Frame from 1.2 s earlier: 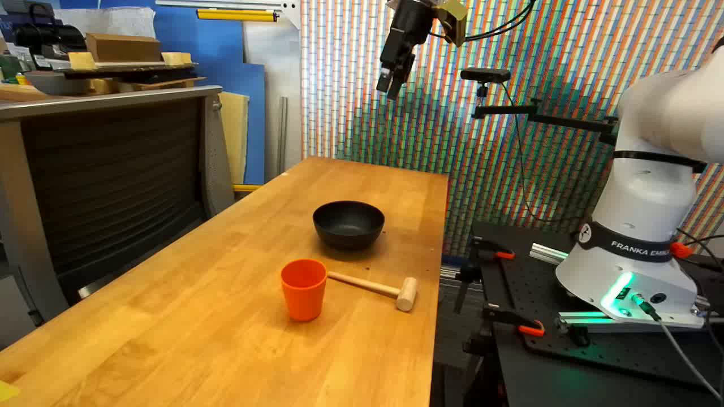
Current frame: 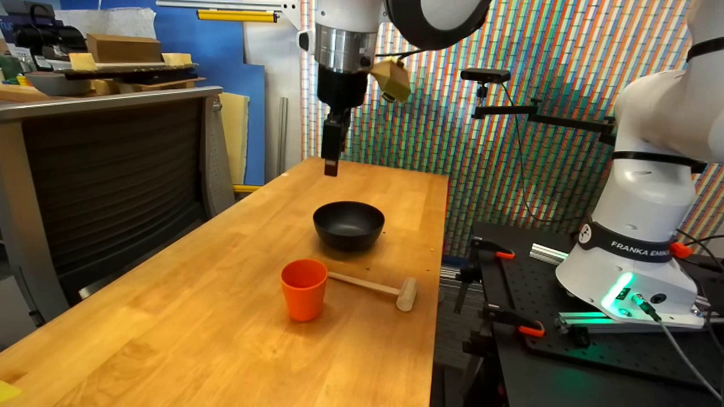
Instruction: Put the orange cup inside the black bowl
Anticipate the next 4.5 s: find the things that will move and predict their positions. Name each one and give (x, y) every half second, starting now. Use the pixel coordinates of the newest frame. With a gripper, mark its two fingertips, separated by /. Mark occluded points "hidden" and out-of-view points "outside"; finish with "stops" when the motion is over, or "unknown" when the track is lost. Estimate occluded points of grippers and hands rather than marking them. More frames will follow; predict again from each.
orange cup: (303, 289) (303, 289) (303, 289) (303, 289) (293, 288) (305, 245) (319, 194) (338, 175) (353, 208) (348, 220)
gripper: (338, 150)/(331, 174) (311, 195)/(307, 225) (320, 228)/(318, 262) (304, 249)/(297, 279) (296, 259)/(293, 268) (296, 250)/(295, 252) (302, 169)/(301, 170) (353, 154)/(352, 155) (356, 194)/(355, 195) (350, 194)/(341, 201)

